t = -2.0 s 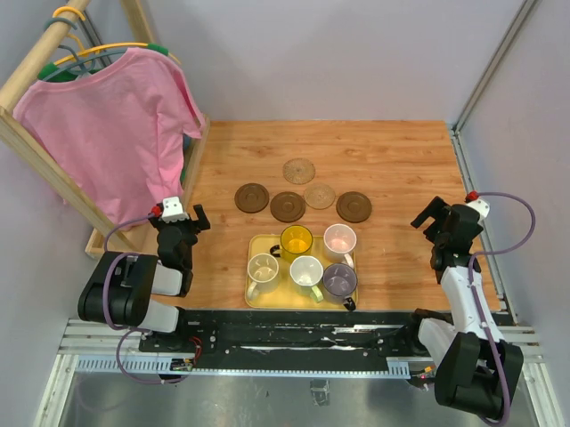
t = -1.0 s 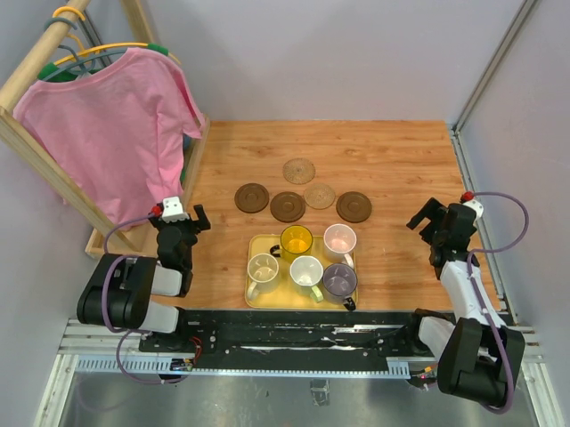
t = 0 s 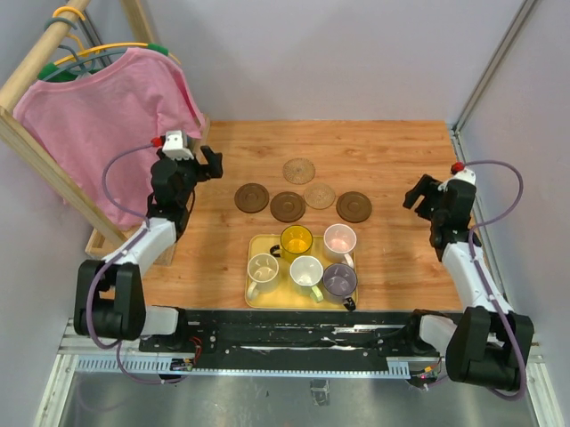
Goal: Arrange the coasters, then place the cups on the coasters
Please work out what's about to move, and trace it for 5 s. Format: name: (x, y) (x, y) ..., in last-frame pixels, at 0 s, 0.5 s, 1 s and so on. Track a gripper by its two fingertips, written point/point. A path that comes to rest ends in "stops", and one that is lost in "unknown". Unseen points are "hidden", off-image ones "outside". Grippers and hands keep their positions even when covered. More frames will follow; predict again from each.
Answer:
dark brown wooden coaster: (252, 197) (252, 197) (252, 197) (252, 197) (252, 197) (252, 197) (245, 186) stops
dark brown wooden coaster: (288, 206) (288, 206) (288, 206) (288, 206) (288, 206) (288, 206) (288, 206) (288, 206) (288, 206) (288, 204) (282, 192)
dark brown wooden coaster: (354, 206) (354, 206) (354, 206) (354, 206) (356, 205) (363, 203) (384, 197) stops
light woven coaster: (319, 196) (319, 196) (319, 196) (319, 196) (319, 196) (319, 196) (319, 196) (319, 196) (319, 196) (319, 196) (339, 191)
robot's left gripper: (192, 155)/(220, 154) (210, 164)/(228, 164) (232, 171)/(232, 171) (243, 173)/(243, 173) (253, 185)/(253, 185) (249, 188)/(249, 188) (240, 177)/(240, 177) (250, 170)/(250, 170) (286, 194)/(286, 194) (291, 200)/(291, 200) (279, 182)/(279, 182)
robot's right gripper: (408, 194)/(430, 203) (399, 173)/(400, 173) (366, 193)/(367, 193) (353, 199)/(354, 199) (353, 206)/(353, 206) (368, 200)/(369, 200) (388, 193)/(388, 194) (361, 174)/(362, 174) (326, 188)/(327, 188) (319, 194)/(320, 194) (341, 190)/(341, 190)

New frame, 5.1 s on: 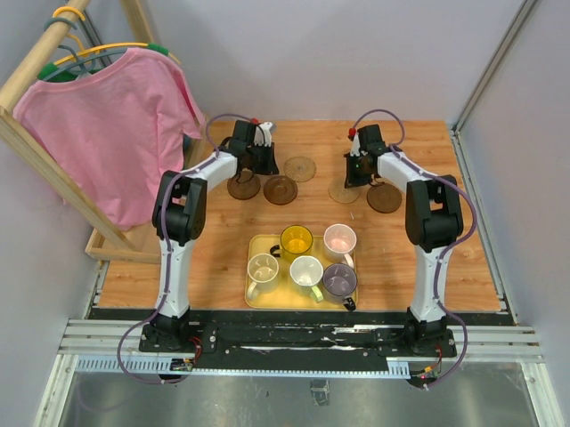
light woven coaster: (299, 169) (299, 169) (299, 169) (311, 179) (314, 187) stops
robot's left gripper: (279, 173)/(279, 173) (278, 182)/(278, 182) (279, 188)/(279, 188) (278, 188)/(278, 188) (276, 187)/(276, 187) (277, 181)/(277, 181) (246, 178)/(246, 178) (236, 185)/(236, 185) (233, 191)/(233, 191) (232, 198)/(232, 198) (246, 166)/(246, 166)
robot's right gripper: (344, 187)/(345, 187) (327, 158)/(327, 158) (302, 173)/(303, 173) (312, 185)/(313, 185) (312, 195)/(313, 195) (313, 193)/(314, 193) (329, 179)/(331, 178) (346, 196)/(348, 196) (342, 193)/(343, 193) (339, 192)/(341, 192) (344, 188)/(346, 188)

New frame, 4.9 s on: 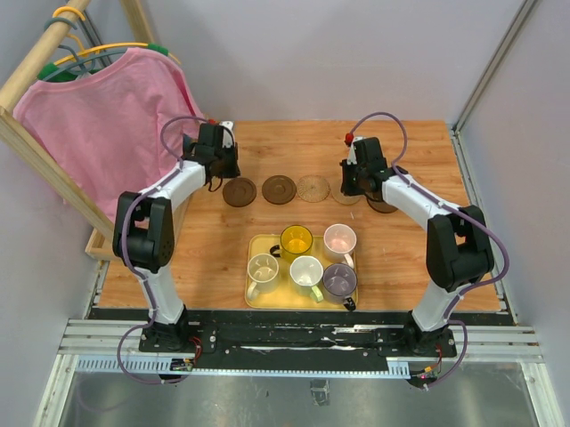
robot's left gripper: (240, 173)/(240, 173) (278, 182)/(278, 182) (282, 182)/(282, 182) (279, 193)/(279, 193) (278, 194)/(278, 194) (278, 193)/(278, 193) (282, 171)/(282, 171) (276, 183)/(276, 183) stops
robot's right gripper: (342, 190)/(344, 190) (340, 184)/(341, 184) (320, 184)/(322, 184) (313, 189)/(315, 188) (316, 194)/(317, 193) (318, 195)/(320, 195) (322, 174)/(325, 174) (344, 188)/(347, 188) (350, 194)/(352, 194) stops

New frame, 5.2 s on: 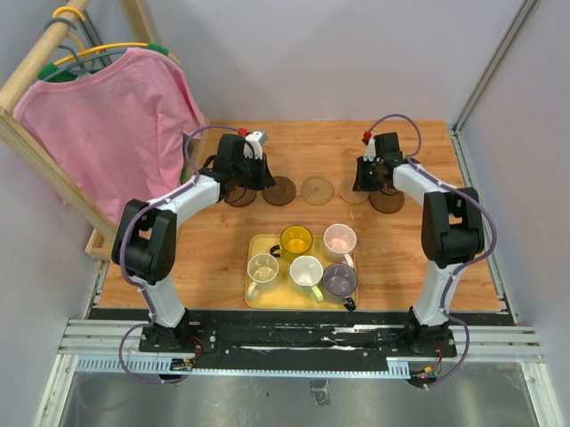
robot's left gripper: (276, 183)/(276, 183) (275, 184)/(275, 184) (270, 193)/(270, 193) (269, 194)/(269, 194) (269, 194)/(269, 194) (268, 194)/(268, 194) (266, 188)/(266, 188) (250, 201)/(250, 201) (243, 205)/(243, 205) (231, 207)/(254, 206) (223, 205)/(250, 204)
robot's right gripper: (353, 189)/(356, 189) (369, 188)/(375, 188) (369, 206)/(371, 206) (367, 213)/(369, 213) (377, 208)/(379, 209) (377, 205)/(378, 205) (376, 188)/(380, 188) (397, 180)/(408, 181) (403, 179)/(431, 184) (405, 183)/(440, 191) (413, 194)/(448, 205)

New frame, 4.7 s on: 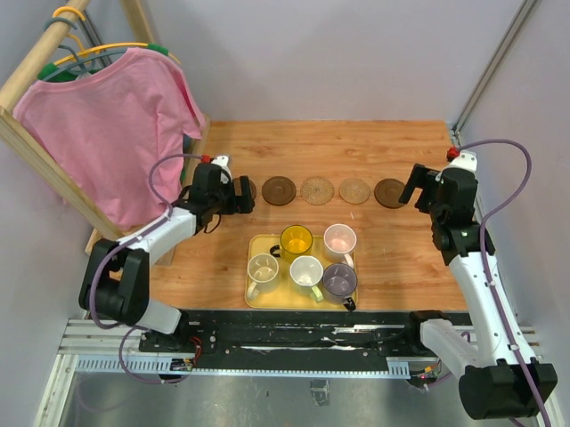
pink cup: (339, 243) (339, 243) (339, 243) (339, 243) (339, 243) (339, 243) (339, 243) (341, 242) (344, 238) (359, 212) (388, 187)
robot's left gripper: (227, 204)/(254, 203) (220, 206)/(247, 204) (219, 215)/(246, 214) (227, 222)/(253, 222) (228, 222)/(254, 222) (229, 222)/(255, 223) (228, 223)/(255, 224) (228, 224)/(255, 224) (228, 222)/(255, 222) (229, 215)/(256, 216) (231, 206)/(258, 206)
robot's right gripper: (408, 186)/(442, 195) (414, 201)/(449, 212) (397, 227)/(426, 235) (363, 245)/(383, 244) (351, 253)/(364, 251) (345, 261)/(358, 259) (342, 264)/(354, 261) (346, 263)/(349, 262) (350, 261)/(353, 260) (358, 237)/(362, 236) (391, 203)/(395, 203)

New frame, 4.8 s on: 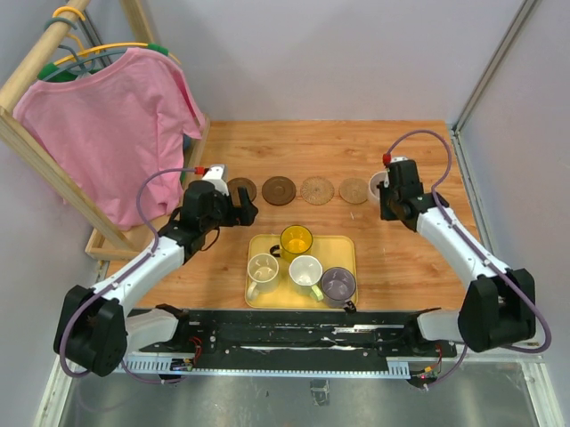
pink cup: (383, 189) (398, 182) stops
robot's right gripper: (384, 212)/(388, 212) (397, 200)/(401, 200) (394, 198)/(397, 198) (395, 198)/(398, 198) (395, 199)/(398, 199) (398, 201)/(401, 201) (396, 199)/(399, 200) (395, 199)/(399, 200) (395, 201)/(398, 202) (389, 198)/(404, 201) (394, 195)/(413, 198)

